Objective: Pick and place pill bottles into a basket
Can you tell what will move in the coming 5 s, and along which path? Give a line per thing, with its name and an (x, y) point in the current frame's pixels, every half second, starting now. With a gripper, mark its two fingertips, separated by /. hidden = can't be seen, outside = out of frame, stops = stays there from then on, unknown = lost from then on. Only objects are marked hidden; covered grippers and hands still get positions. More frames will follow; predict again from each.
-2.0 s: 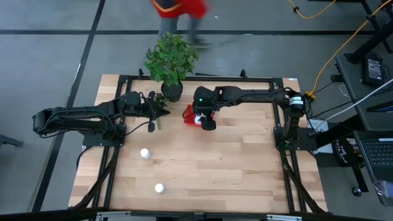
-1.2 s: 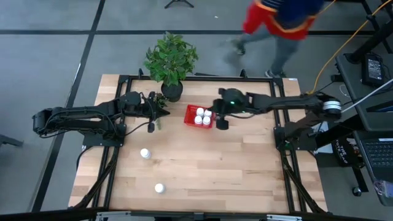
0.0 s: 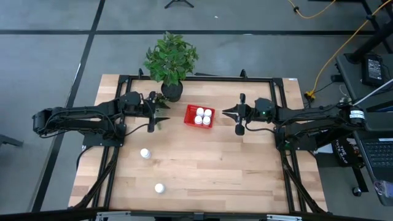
robot's left gripper: (170, 109)/(170, 118) (169, 110)/(169, 120) (158, 128)/(157, 139) (152, 151)/(151, 161) (146, 152)/(146, 162) (144, 146)/(146, 155) (141, 147)/(145, 156) (144, 149)/(147, 158) (144, 152)/(146, 161) (140, 155)/(144, 163) (135, 152)/(142, 158)
robot's right gripper: (222, 113)/(222, 112) (222, 113)/(222, 111) (222, 112)/(222, 111) (222, 112)/(222, 110) (221, 119)/(221, 118) stops

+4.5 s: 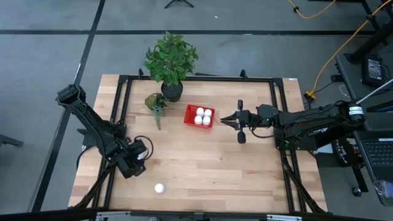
white pill bottle: (142, 155) (141, 155) (144, 158) hidden hidden hidden hidden (136, 150) (149, 150) (163, 144) (176, 139)
robot's left gripper: (140, 155)/(144, 163) (135, 152)/(142, 158) (137, 153)/(140, 161) (141, 149)/(140, 158) (141, 147)/(138, 156) (140, 151)/(138, 160) (143, 156)/(142, 165) (148, 152)/(147, 161) (149, 142)/(146, 151) (161, 137)/(156, 145) (176, 130)/(170, 137)

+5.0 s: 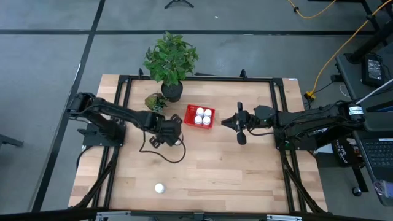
white pill bottle: (176, 139) (184, 133) (186, 135) (185, 137) (183, 139) (182, 138) (183, 133) (183, 127) (183, 120) (186, 116) (190, 115)
robot's left gripper: (176, 130)/(170, 137) (184, 128)/(177, 133) (185, 132)/(179, 138) (184, 133)/(179, 140) (182, 136)/(177, 143) (179, 135)/(176, 141) (182, 129)/(179, 136) (186, 125)/(185, 132) (186, 118)/(186, 125) (190, 116)/(190, 123) (193, 113)/(193, 120)
robot's right gripper: (221, 124)/(221, 123) (222, 127)/(222, 125) (222, 130)/(222, 128) (222, 130)/(222, 128) (222, 130)/(222, 128) (222, 130)/(222, 128) (222, 130)/(222, 128) (222, 129)/(222, 128) (221, 126)/(221, 124) (216, 126)/(216, 119) (199, 124)/(200, 111)

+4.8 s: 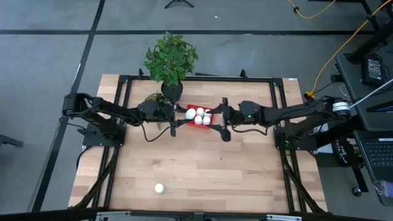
white pill bottle: (190, 115) (190, 115) (190, 116) (190, 118) (190, 117) (191, 114) (193, 106) (193, 106) (192, 107) stops
robot's left gripper: (193, 113)/(193, 119) (193, 113)/(193, 120) (193, 115)/(193, 122) (193, 116)/(193, 123) (193, 117)/(192, 126) (185, 114)/(185, 123) (175, 114)/(175, 115) stops
robot's right gripper: (206, 126)/(206, 114) (193, 123)/(194, 110) (190, 122)/(190, 110) (190, 122)/(190, 114) (190, 122)/(190, 115) (191, 117)/(191, 110) (192, 108)/(193, 102) (192, 107)/(193, 102) (190, 109)/(192, 104) stops

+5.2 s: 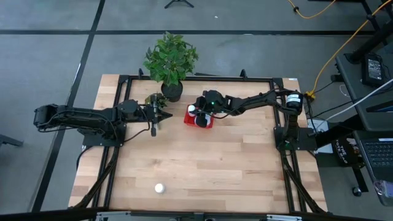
robot's left gripper: (173, 115)/(173, 116) (173, 115)/(173, 116) (173, 115)/(173, 116) (173, 116)/(173, 116) (173, 126)/(171, 131) (171, 137)/(167, 147) (165, 154)/(162, 166) (164, 180)/(161, 193) (161, 191)/(160, 204) (159, 184)/(160, 196) (157, 181)/(158, 192)
robot's right gripper: (190, 112)/(191, 107) (190, 113)/(192, 106) (189, 112)/(191, 105) (189, 105)/(190, 104) (200, 113)/(200, 112) (200, 114)/(200, 113) (199, 123)/(199, 123) (202, 135)/(202, 135) (205, 147)/(205, 147) (205, 149)/(205, 149) (206, 152)/(206, 151)

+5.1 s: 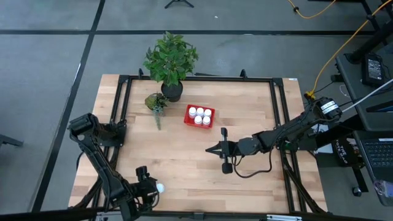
white pill bottle: (160, 188) (160, 188) hidden hidden hidden hidden hidden (160, 171) (171, 147) (180, 129) (185, 122)
robot's left gripper: (157, 181)/(159, 192) (158, 183)/(159, 194) (160, 183)/(160, 194) (160, 184)/(160, 194) (160, 184)/(160, 193) (159, 185)/(159, 192) (157, 179)/(156, 186) (160, 167)/(160, 174) (170, 144)/(170, 151) (180, 127)/(179, 134) (183, 113)/(182, 119)
robot's right gripper: (206, 152)/(206, 151) (206, 152)/(206, 151) (206, 152)/(206, 151) (206, 152)/(206, 151) (206, 152)/(206, 151) (206, 152)/(206, 151) (205, 151)/(205, 151) (211, 142)/(211, 142) (217, 130)/(217, 130) (218, 122)/(218, 122) (218, 121)/(218, 121)

